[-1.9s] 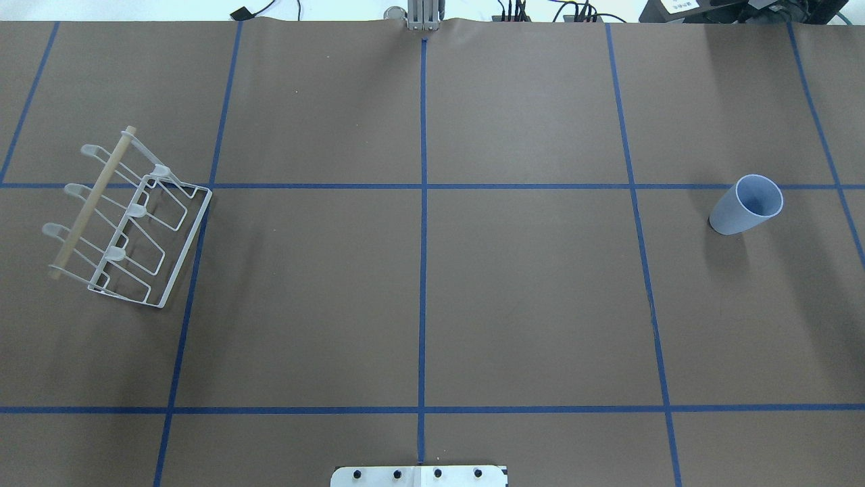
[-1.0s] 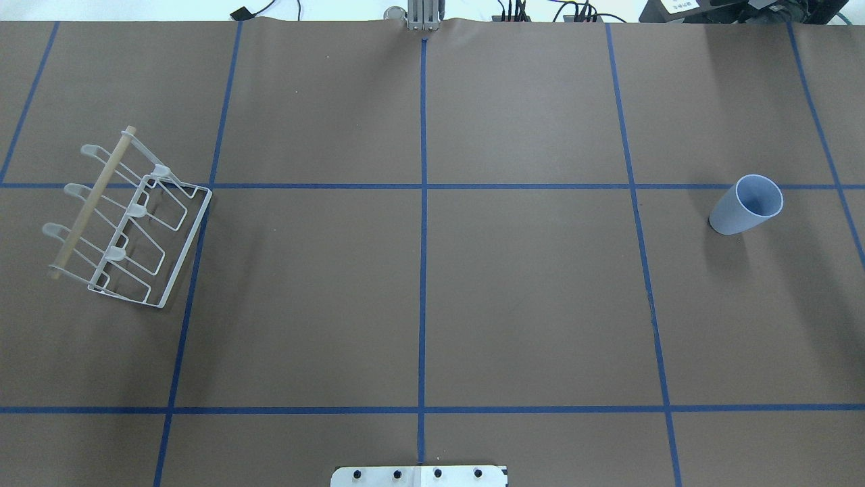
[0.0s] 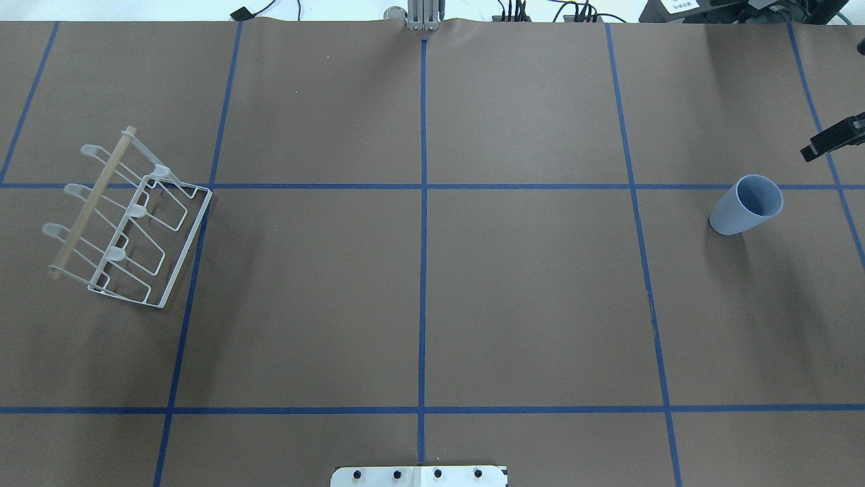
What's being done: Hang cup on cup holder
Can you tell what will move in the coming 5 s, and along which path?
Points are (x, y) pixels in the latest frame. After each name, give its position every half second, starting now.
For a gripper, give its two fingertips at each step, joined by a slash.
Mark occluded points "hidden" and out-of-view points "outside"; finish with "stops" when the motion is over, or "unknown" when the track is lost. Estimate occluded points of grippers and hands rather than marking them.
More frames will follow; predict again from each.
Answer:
light blue cup: (746, 204) (746, 204) (746, 204) (746, 204) (736, 195) (660, 146) (563, 133) (482, 153) (460, 159) (450, 167) (442, 175)
robot's left gripper: outside outside outside outside outside outside outside (46, 129)/(80, 99) (159, 135)/(174, 80) (238, 142)/(245, 71) (322, 175)/(316, 90)
robot's right gripper: (808, 155)/(854, 140) (769, 181)/(809, 166) (755, 197)/(793, 183) (754, 201)/(778, 192) (753, 187)/(755, 186) (683, 139)/(685, 139) (587, 130)/(589, 130) (505, 164)/(506, 166) (485, 176)/(486, 178) (477, 182)/(477, 184) (461, 196)/(461, 198)

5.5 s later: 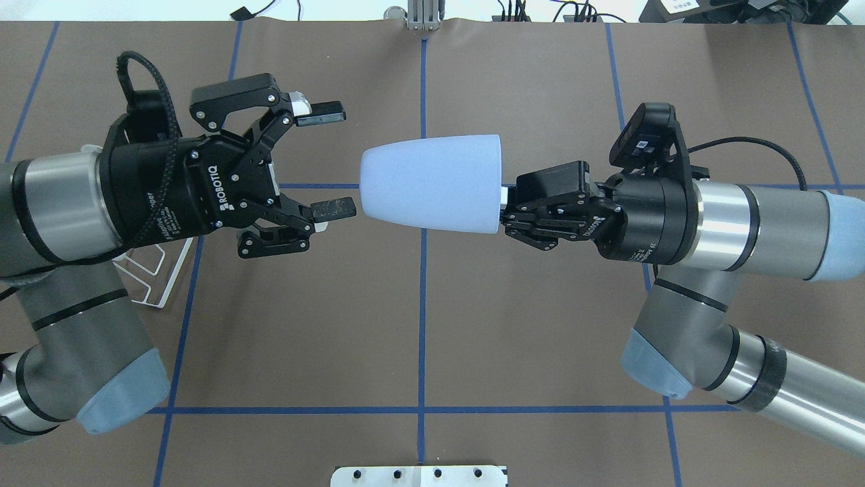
light blue cup: (434, 183) (433, 184) (432, 186) (431, 193) (432, 198) (436, 199) (437, 198) (434, 198) (423, 183) (393, 160) (342, 163)
robot's left gripper: (355, 201)/(345, 114) (374, 220)/(366, 133) (386, 237)/(381, 152) (390, 235)/(386, 155) (393, 231)/(390, 159) (395, 227)/(392, 164) (395, 225)/(393, 165) (393, 226)/(390, 167) (383, 214)/(380, 154) (352, 177)/(359, 128) (306, 166)/(331, 133)
robot's right gripper: (457, 201)/(457, 203) (457, 200)/(457, 202) (457, 204)/(456, 206) (453, 213)/(453, 215) (457, 216)/(456, 218) (459, 217)/(459, 219) (463, 213)/(461, 227) (487, 204)/(477, 242) (540, 203)/(526, 237) (604, 154)/(600, 176) (672, 88)/(695, 98)

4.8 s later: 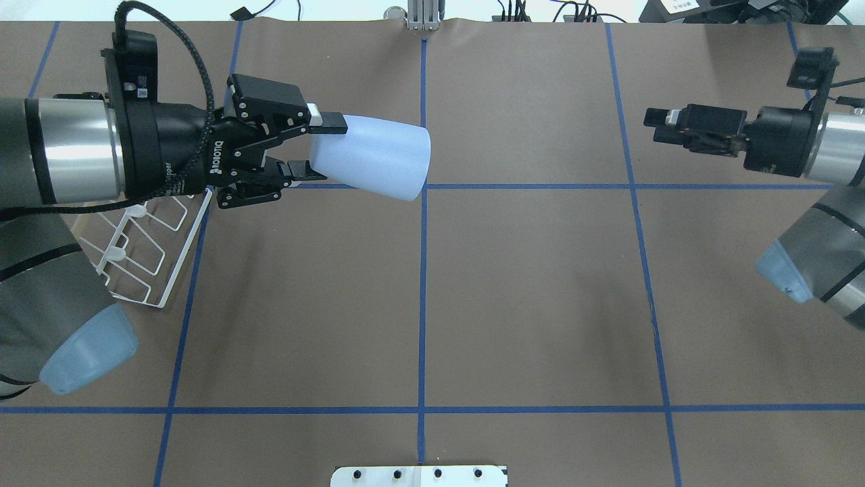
light blue cup: (372, 156) (306, 172) (177, 158) (128, 139) (151, 129) (156, 129) (149, 137) (147, 149) (151, 160) (163, 173) (182, 188)
robot's left gripper: (328, 167)/(344, 126) (266, 171)/(301, 148) (128, 140)/(177, 136) (67, 113)/(122, 118) (112, 102)/(160, 107) (119, 103)/(166, 108) (114, 108)/(160, 114) (110, 122)/(155, 128) (119, 134)/(164, 140) (119, 144)/(166, 151) (108, 143)/(171, 152)
robot's right gripper: (642, 117)/(652, 132) (708, 66)/(744, 70) (776, 61)/(829, 45) (814, 111)/outside (828, 150)/outside (839, 165)/outside (838, 166)/outside (838, 165)/outside (838, 166)/outside (838, 167)/outside (838, 176)/outside

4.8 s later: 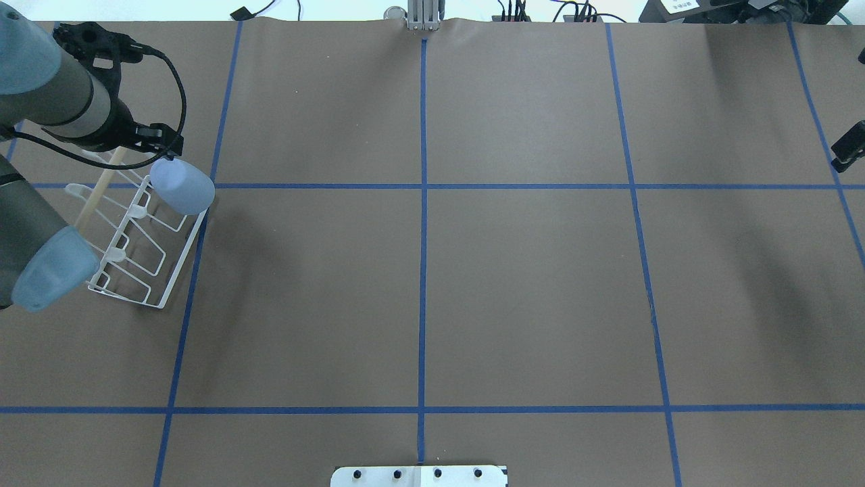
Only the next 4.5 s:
robot's left gripper: (109, 144)/(171, 153) (102, 138)/(165, 146) outside/(66, 116) outside outside outside outside stops
robot's right gripper: (838, 169)/outside (838, 180)/outside (856, 160)/outside outside outside outside outside stops

